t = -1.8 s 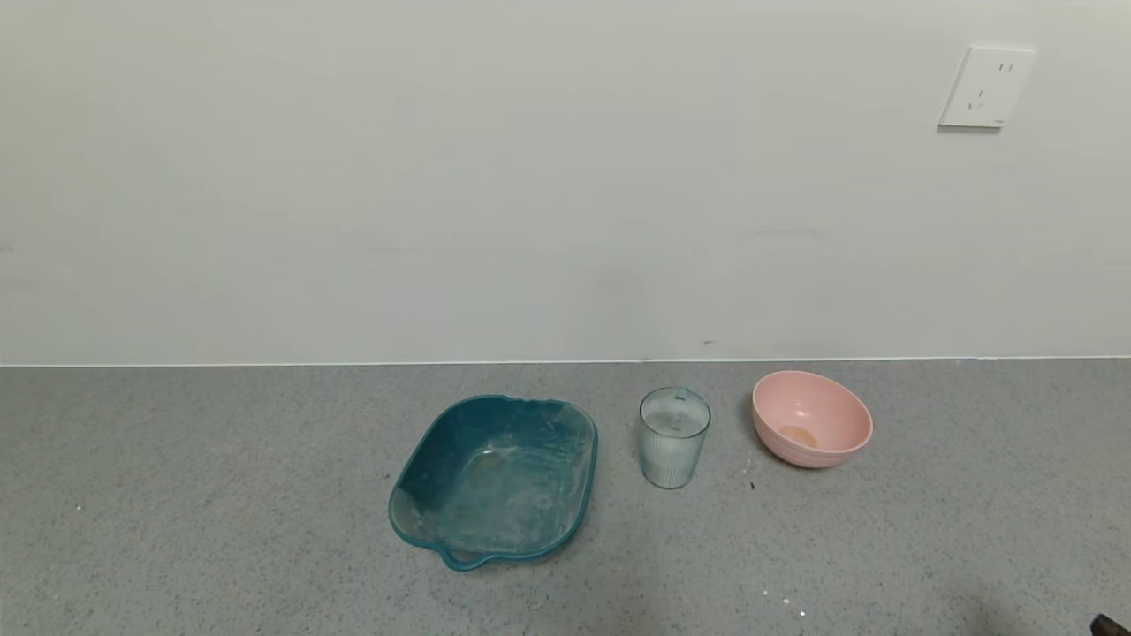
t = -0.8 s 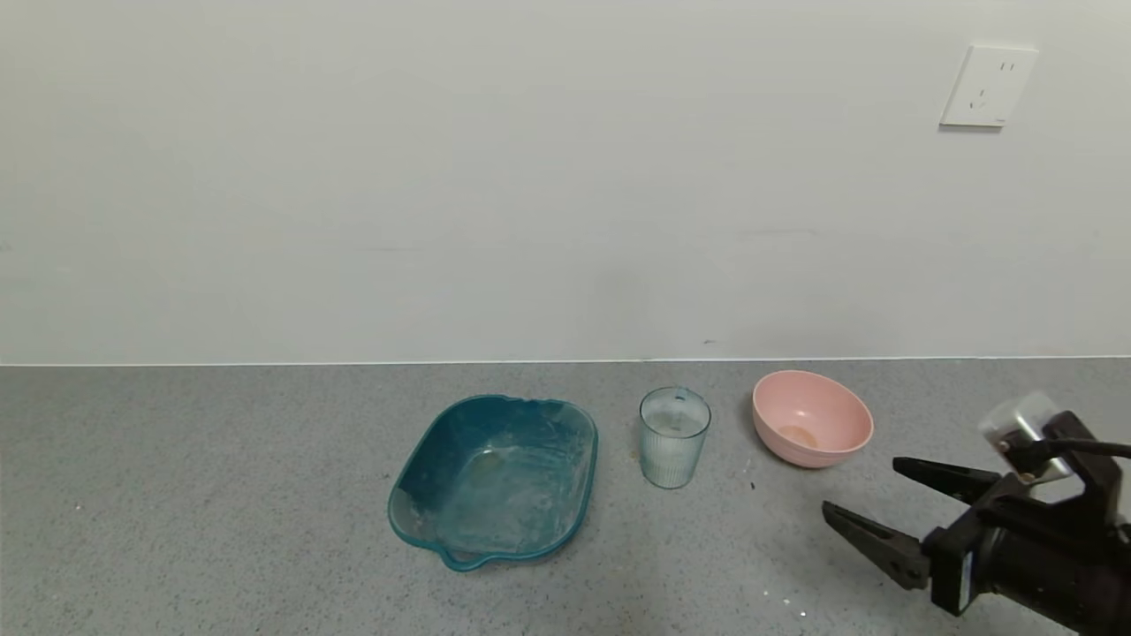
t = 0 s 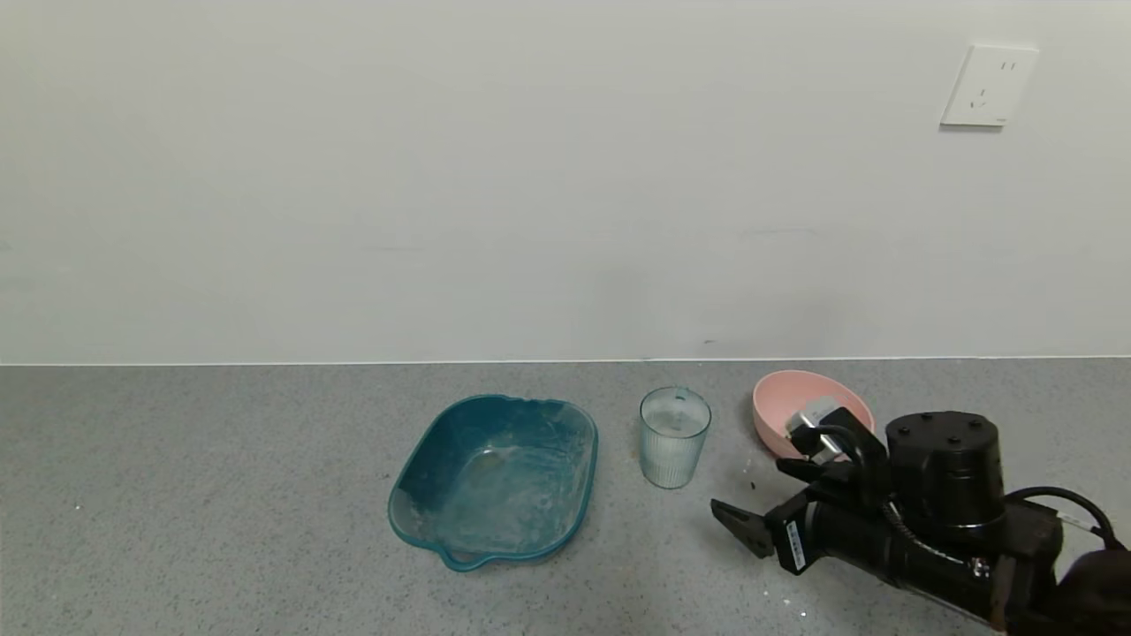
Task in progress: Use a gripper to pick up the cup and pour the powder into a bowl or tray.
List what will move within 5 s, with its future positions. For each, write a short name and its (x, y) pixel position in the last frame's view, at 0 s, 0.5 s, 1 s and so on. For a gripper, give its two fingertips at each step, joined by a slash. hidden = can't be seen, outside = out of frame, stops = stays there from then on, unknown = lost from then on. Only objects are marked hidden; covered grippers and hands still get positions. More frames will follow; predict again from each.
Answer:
clear blue-tinted cup: (673, 438) (673, 438) (673, 438) (673, 438) (674, 438) (678, 430) (682, 405) (743, 352) (813, 315) (859, 308) (883, 310)
robot's right gripper: (720, 505)/(783, 464) (684, 490)/(743, 455) (658, 463)/(716, 432) (650, 465)/(706, 436) (646, 463)/(700, 435) (651, 458)/(692, 436) (656, 432)/(699, 411) (705, 383)/(750, 364) (787, 347)/(835, 322) (845, 348)/(891, 314) (886, 349)/(926, 304)

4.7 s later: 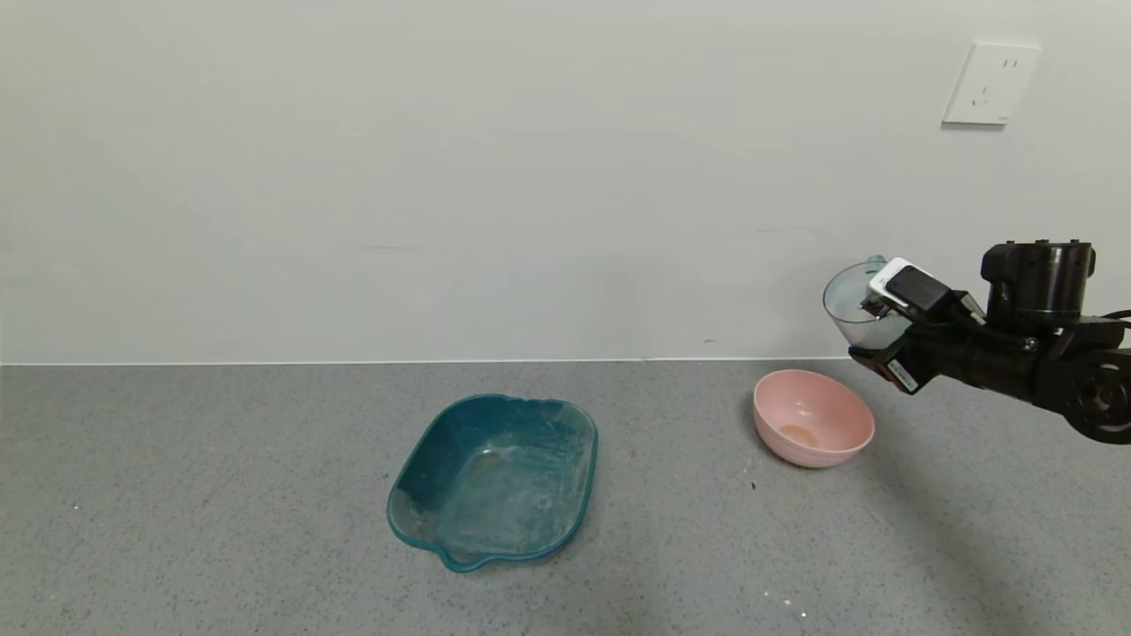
clear blue-tinted cup: (871, 309) (893, 311) (901, 318) (899, 329) (892, 341) (881, 353) (877, 353) (872, 356) (867, 358) (865, 351) (857, 339)
robot's right gripper: (859, 348)/(903, 309) (906, 348)/(942, 299) (927, 352)/(947, 296) (933, 354)/(939, 298) (931, 359)/(926, 305) (923, 371)/(913, 318) (921, 371)/(910, 318) (912, 373)/(899, 321) (912, 374)/(898, 322) (910, 368)/(899, 315) (893, 364)/(899, 308)

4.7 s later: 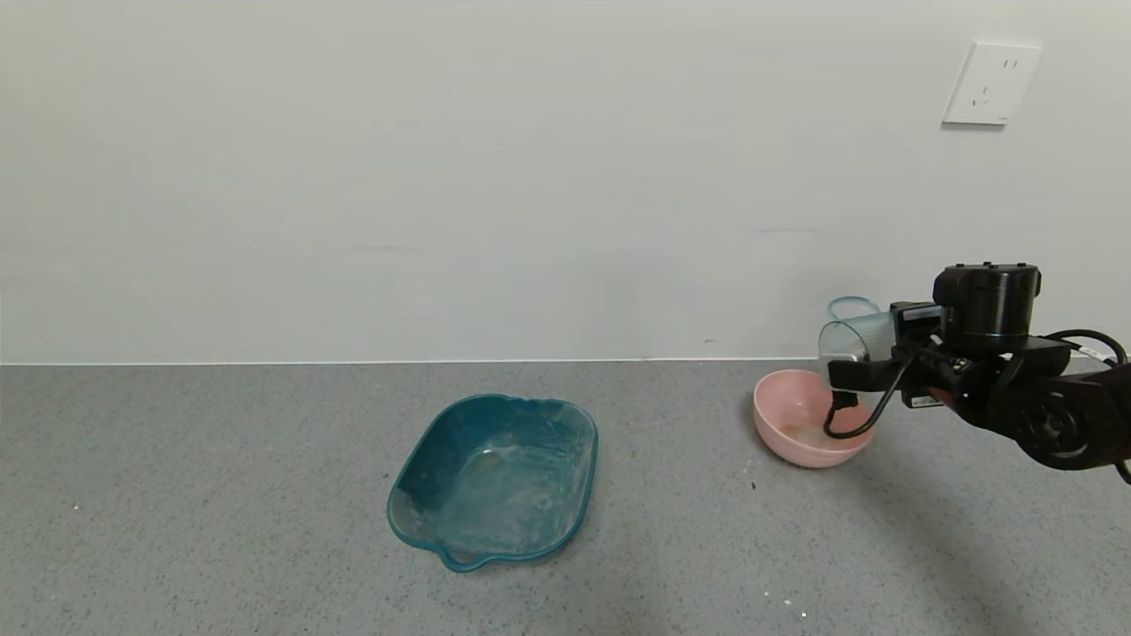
clear blue-tinted cup: (864, 346) (851, 332) (822, 322) (770, 326) (727, 346) (703, 375) (696, 401) (695, 416) (693, 432) (688, 440) (689, 444)
robot's right gripper: (903, 364)/(898, 310) (883, 356)/(901, 301) (834, 359)/(872, 309) (766, 361)/(816, 322) (701, 380)/(755, 351) (682, 407)/(735, 384) (676, 431)/(726, 412) (673, 441)/(722, 424) (670, 456)/(717, 438) (668, 464)/(716, 444) (665, 471)/(716, 450)

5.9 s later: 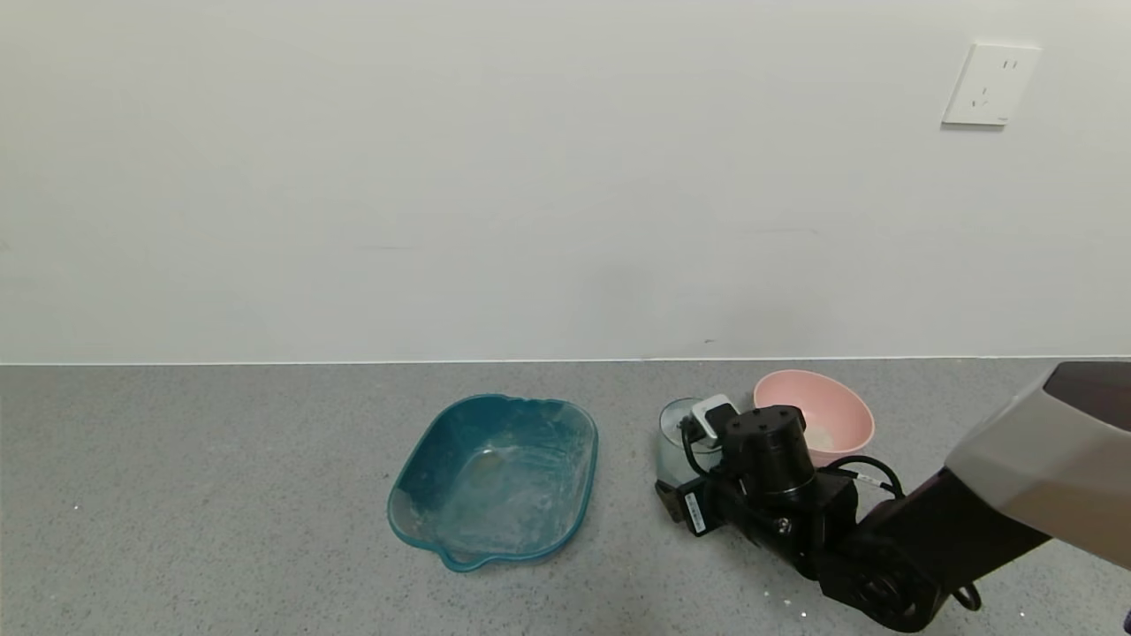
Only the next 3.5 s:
robot's right gripper: (665, 484)/(727, 455) (695, 487)/(763, 457) (764, 491)/(845, 464) (833, 502)/(928, 478) (906, 509)/(1016, 490) (1038, 514)/outside outside outside

